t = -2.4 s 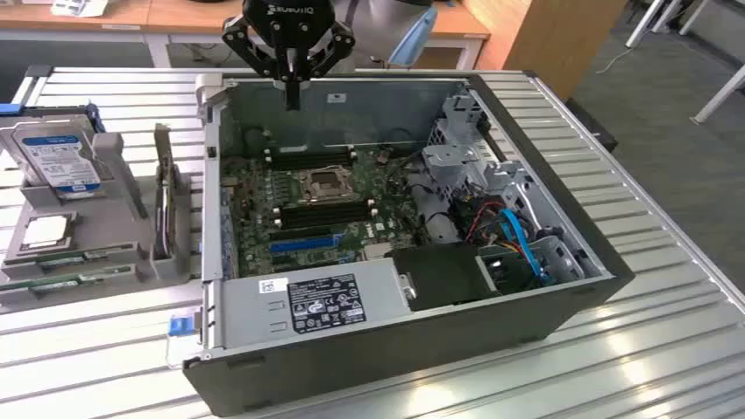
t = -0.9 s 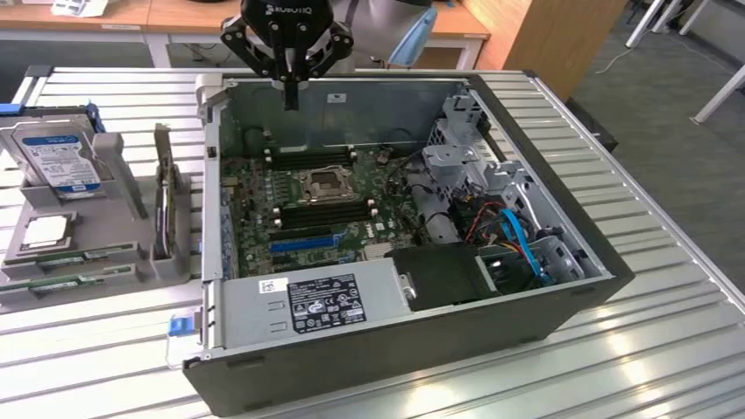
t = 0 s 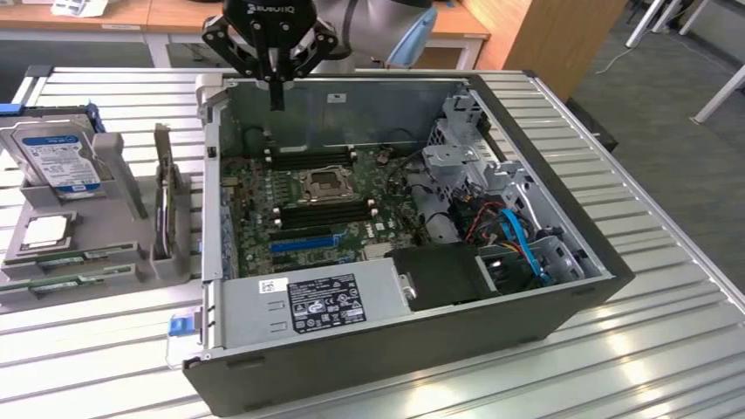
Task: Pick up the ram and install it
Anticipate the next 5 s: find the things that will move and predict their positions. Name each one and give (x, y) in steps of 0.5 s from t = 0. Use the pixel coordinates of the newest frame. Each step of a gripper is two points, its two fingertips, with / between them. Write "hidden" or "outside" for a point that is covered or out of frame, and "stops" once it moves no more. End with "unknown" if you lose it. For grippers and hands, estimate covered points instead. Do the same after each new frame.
black Robotiq gripper: (274, 109)/(281, 109) (264, 109)/(271, 109) (254, 109)/(261, 109) (243, 109)/(250, 109) (230, 110)/(237, 110) (216, 110)/(223, 110) (200, 111)/(207, 111) (183, 111)/(191, 111) (167, 111)/(175, 111) (150, 112)/(158, 112) (134, 113)/(142, 113)

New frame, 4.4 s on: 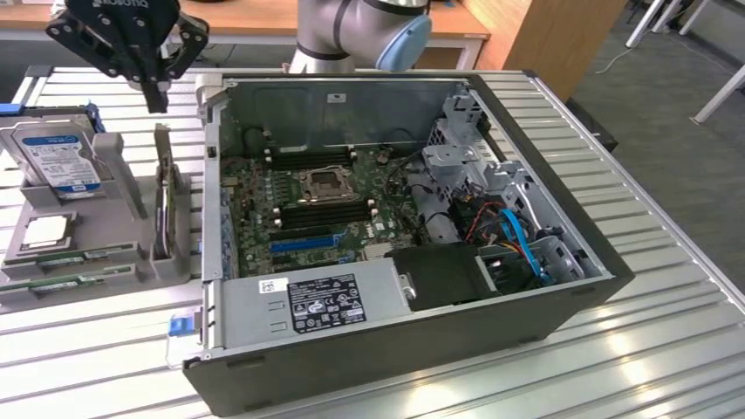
black Robotiq gripper: (154, 112)/(162, 112) (137, 113)/(145, 113) (120, 113)/(128, 113) (102, 113)/(111, 113) (85, 114)/(94, 114) (69, 114)/(77, 114) (53, 115)/(62, 115) (38, 117)/(47, 115) (22, 117)/(31, 116) (10, 118)/(20, 117) (2, 119)/(12, 118)

